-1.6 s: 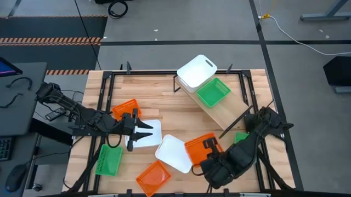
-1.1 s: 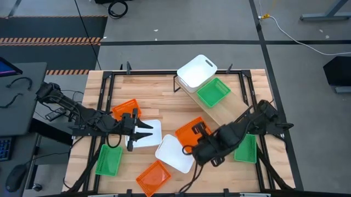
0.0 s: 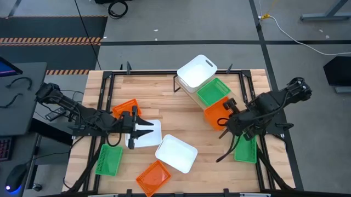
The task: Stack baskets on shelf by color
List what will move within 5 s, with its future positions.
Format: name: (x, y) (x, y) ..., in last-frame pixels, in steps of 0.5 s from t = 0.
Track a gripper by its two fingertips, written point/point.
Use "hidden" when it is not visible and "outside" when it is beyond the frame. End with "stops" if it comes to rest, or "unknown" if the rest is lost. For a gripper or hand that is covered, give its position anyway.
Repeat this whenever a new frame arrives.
orange basket: (220, 113) (223, 110) (224, 107) (225, 108) (229, 109) (230, 111) (228, 113) stops
robot's right gripper: (229, 123)/(229, 122) (232, 116)/(232, 116) (233, 117)/(232, 117) (234, 119)/(233, 119) (238, 119)/(237, 119) (239, 120)/(238, 120) (236, 123)/(236, 122) (237, 123)/(236, 122) stops

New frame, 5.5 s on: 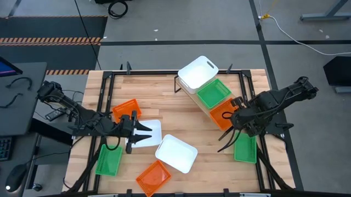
robot's left gripper: (152, 130)/(152, 136) (152, 131)/(152, 136) (152, 131)/(152, 136) (152, 131)/(152, 136) (152, 131)/(152, 136) (152, 130)/(152, 136) (152, 130)/(152, 136) (152, 130)/(152, 136) (151, 120)/(152, 125) (150, 124)/(151, 129) (146, 133)/(147, 139)
robot's right gripper: (238, 122)/(236, 119) (239, 122)/(237, 118) (239, 121)/(237, 117) (237, 120)/(236, 116) (235, 122)/(234, 118) (210, 136)/(209, 132) (208, 129)/(208, 125) (213, 126)/(213, 122) (194, 126)/(195, 122) (185, 135)/(184, 131) (182, 140)/(181, 136)

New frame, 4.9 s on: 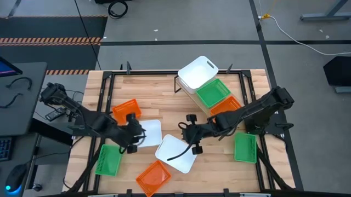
green basket: (109, 160) (109, 160) (109, 160) (109, 160) (109, 160) (109, 161) (128, 145) (152, 125) (171, 108) (189, 91) (201, 84)
robot's left gripper: (146, 131)/(146, 136) (141, 144)/(141, 150) (120, 164)/(120, 170) (113, 172)/(111, 184) (107, 169)/(107, 180) (109, 176)/(109, 176) (119, 168)/(119, 168) (147, 142)/(147, 142) (170, 118)/(170, 118) (184, 94)/(184, 94) (192, 97)/(192, 97)
robot's right gripper: (182, 139)/(182, 135) (182, 145)/(181, 141) (183, 152)/(182, 148) (185, 159)/(184, 155) (186, 164)/(185, 160) (187, 164)/(185, 160) (189, 165)/(188, 161) (205, 166)/(204, 162) (213, 172)/(213, 168) (213, 161)/(214, 157) (212, 157)/(213, 153)

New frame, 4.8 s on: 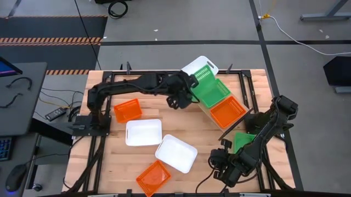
green basket: (201, 81) (201, 90) (201, 99) (201, 97) (201, 97) (201, 97) (203, 83) (215, 88) (215, 90) (213, 92) (212, 92)
robot's left gripper: (193, 94)/(193, 94) (189, 102)/(189, 102) (187, 109)/(187, 109) (186, 107)/(186, 107) (187, 107)/(187, 107) (189, 104)/(187, 106) (185, 91)/(180, 99) (179, 94)/(176, 101) (180, 92)/(177, 100) (182, 96)/(179, 103) (183, 95)/(181, 102)
robot's right gripper: (211, 160)/(212, 156) (216, 136)/(217, 132) (215, 100)/(216, 97) (210, 103)/(208, 95) (206, 108)/(205, 104) (206, 105)/(205, 105) (214, 92)/(214, 92) (228, 97)/(228, 97) (225, 97)/(225, 97) stops

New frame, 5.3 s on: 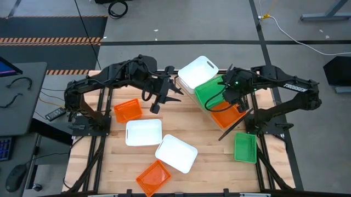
robot's left gripper: (183, 94)/(181, 100) (183, 94)/(181, 100) (183, 94)/(181, 100) (183, 95)/(181, 101) (182, 96)/(180, 102) (177, 111)/(175, 116) (189, 111)/(187, 116) (192, 110)/(190, 114) (195, 110)/(193, 114) (199, 107)/(197, 111) (202, 106)/(200, 111)
robot's right gripper: (223, 99)/(223, 98) (221, 101)/(221, 101) (221, 101)/(220, 99) (221, 100)/(221, 100) (221, 99)/(220, 97) (218, 110)/(218, 108) (221, 124)/(221, 122) (221, 130)/(220, 128) (219, 134)/(218, 132) (216, 135)/(215, 134) (217, 137)/(216, 135)

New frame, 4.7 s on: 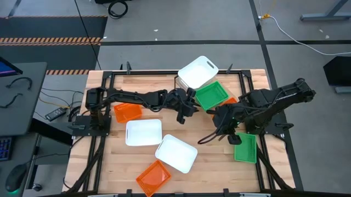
white basket: (144, 133) (144, 133) (144, 133) (144, 133) (144, 133) (144, 133) (144, 133) (144, 133) (144, 133) (148, 129) (152, 126)
robot's left gripper: (200, 106)/(198, 111) (203, 107)/(201, 112) (200, 105)/(198, 110) (176, 105)/(175, 110) (146, 95)/(146, 100) (134, 100)/(134, 105) (136, 113)/(135, 118) (131, 130)/(128, 134) (126, 128)/(119, 131) (131, 130)/(123, 132) (133, 136)/(133, 137)
robot's right gripper: (217, 136)/(216, 135) (217, 137)/(216, 135) (217, 137)/(216, 135) (212, 137)/(211, 135) (196, 135)/(195, 132) (193, 140)/(191, 135) (193, 142)/(191, 137) (194, 143)/(192, 138) stops

